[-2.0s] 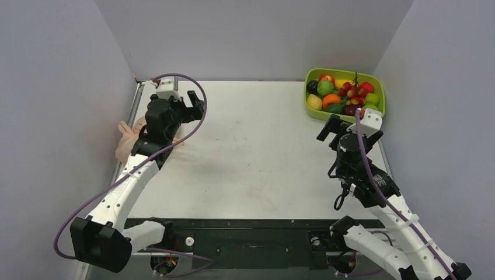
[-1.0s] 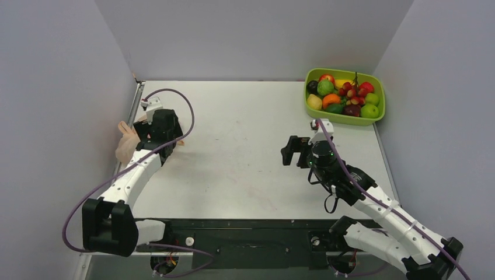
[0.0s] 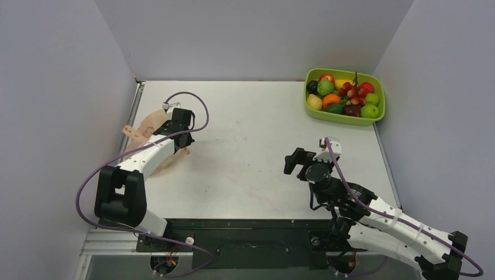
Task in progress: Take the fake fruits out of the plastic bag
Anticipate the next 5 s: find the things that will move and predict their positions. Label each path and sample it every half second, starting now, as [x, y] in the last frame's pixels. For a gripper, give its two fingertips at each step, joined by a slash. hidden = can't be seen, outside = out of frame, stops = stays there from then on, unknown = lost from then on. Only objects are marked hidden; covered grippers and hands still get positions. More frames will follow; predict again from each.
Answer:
peach plastic bag with banana print: [155, 143] [212, 153] [230, 157] [235, 160] [236, 161] [235, 161] [234, 161] [235, 164] [237, 167] [238, 168] [239, 170]
robot's left gripper: [183, 142]/[184, 141] [242, 162]/[243, 162] [253, 169]/[256, 172] [227, 141]/[236, 148] [223, 143]/[234, 150] [224, 148]/[235, 157] [228, 148]/[239, 159] [233, 153]/[244, 163] [232, 161]/[246, 166] [230, 167]/[239, 170] [229, 168]/[231, 168]
robot's right gripper: [286, 157]/[311, 161] [293, 153]/[319, 159] [312, 144]/[337, 155] [287, 148]/[312, 154] [247, 144]/[267, 148] [232, 149]/[246, 156] [237, 150]/[238, 151] [241, 157]/[242, 158] [239, 160]/[240, 161] [241, 161]/[242, 161] [249, 157]/[250, 158]

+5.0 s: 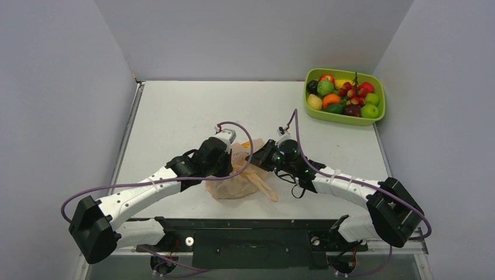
peach plastic bag with banana print: [239, 170] [243, 171] [244, 171] [245, 172] stops
robot's left gripper: [230, 168]/[232, 168] [223, 172]/[225, 173] [225, 173]/[227, 173] [229, 174]/[231, 174] [231, 175]/[233, 175] [230, 175]/[232, 175] [218, 173]/[219, 174] [224, 168]/[230, 169] [253, 185]/[263, 195] [261, 198]/[268, 215] [259, 186]/[260, 188]
robot's right gripper: [247, 158]/[248, 158] [268, 154]/[270, 154] [273, 155]/[289, 155] [255, 164]/[266, 166] [254, 166]/[265, 171] [264, 169]/[266, 170] [292, 152]/[293, 153] [290, 156]/[291, 156] stops

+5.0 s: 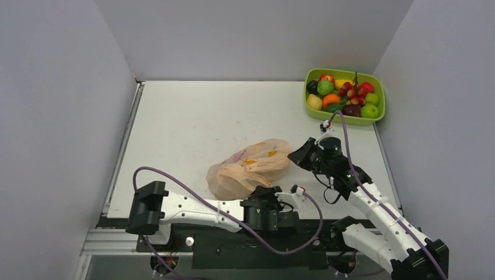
peach plastic bag with banana print: [248, 169] [249, 169] [248, 169] [248, 169] [248, 169] [248, 169] [248, 169] [249, 166] [256, 131] [252, 147] [251, 149]
robot's left gripper: [258, 185]/[259, 187] [217, 159]/[218, 160] [222, 165]/[223, 164] [225, 163]/[226, 162] [225, 163]/[226, 162] [224, 163]/[225, 162] [223, 163]/[224, 162] [215, 143]/[216, 143] [204, 94]/[205, 93] [207, 150]/[208, 150] [199, 160]/[204, 159]
robot's right gripper: [289, 156]/[290, 156] [289, 156]/[290, 156] [283, 156]/[297, 158] [259, 182]/[277, 165] [256, 188]/[264, 170] [259, 167]/[260, 165] [283, 138]/[285, 137] [298, 123]/[299, 123] [300, 86]/[301, 87] [298, 133]/[299, 133] [291, 146]/[292, 146]

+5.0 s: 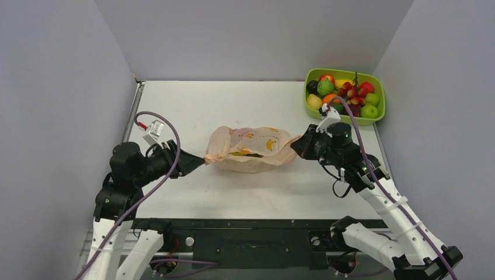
peach plastic bag with banana print: [251, 149] [251, 149] [251, 149] [251, 149] [250, 144] [247, 124] [247, 145] [252, 148] stops
robot's left gripper: [198, 159]/[204, 159] [217, 155]/[226, 162] [222, 154]/[238, 169] [219, 156]/[223, 160] [191, 133]/[193, 133] [202, 87]/[202, 86] [214, 146]/[214, 146] [218, 150]/[219, 150] stops
robot's right gripper: [291, 145]/[292, 145] [290, 146]/[291, 146] [291, 146]/[292, 146] [291, 145]/[292, 146] [289, 135]/[290, 135] [289, 73]/[290, 74] [292, 136]/[313, 137] [313, 137]/[333, 146] [256, 151]/[273, 158] [251, 140]/[264, 150] [257, 152]/[262, 155]

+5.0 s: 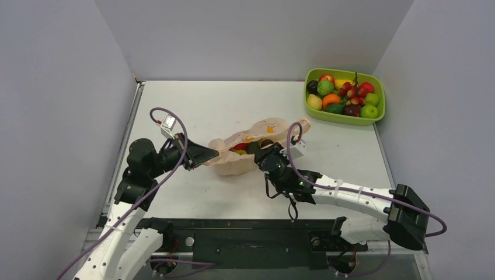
robot's left gripper: [218, 152]/[218, 151] [214, 166]/[215, 165] [207, 133]/[217, 136] [251, 145]/[262, 153] [246, 149]/[252, 155] [231, 113]/[233, 113] [236, 126]/[244, 130] [212, 137]/[223, 139] [209, 165]/[219, 162] [223, 147]/[233, 143] [235, 149]/[239, 147]
robot's right gripper: [257, 151]/[262, 155] [266, 172]/[267, 172] [268, 177]/[269, 177] [268, 176]/[269, 177] [272, 176]/[273, 177] [272, 193]/[273, 193] [269, 189]/[276, 190] [270, 177]/[290, 171] [240, 166]/[265, 159] [235, 171]/[258, 167] [239, 169]/[255, 167]

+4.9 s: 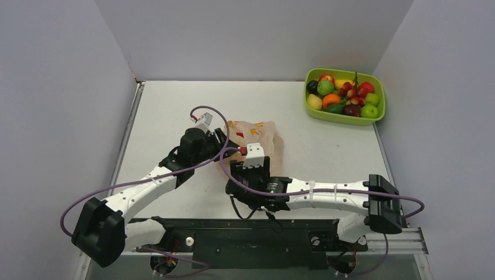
peach plastic bag with banana print: [250, 156] [254, 158] [259, 166] [260, 168] [263, 170] [264, 172] [256, 175] [255, 176] [255, 176] [253, 175] [251, 174]
robot's left gripper: [233, 149]/[239, 147] [229, 155]/[231, 155] [224, 183]/[225, 183] [227, 188]/[228, 188] [223, 188]/[224, 188] [225, 193]/[227, 193] [211, 187]/[217, 185] [222, 206]/[231, 201] [228, 204]/[240, 198] [222, 197]/[223, 197] [226, 206]/[228, 206]
robot's right gripper: [238, 169]/[256, 167] [265, 160]/[267, 160] [306, 156]/[309, 156] [301, 155]/[325, 151] [263, 176]/[266, 175] [254, 179]/[256, 178] [224, 201]/[226, 199] [241, 182]/[248, 179] [251, 186]/[258, 183] [251, 189]/[256, 186] [284, 167]/[290, 167]

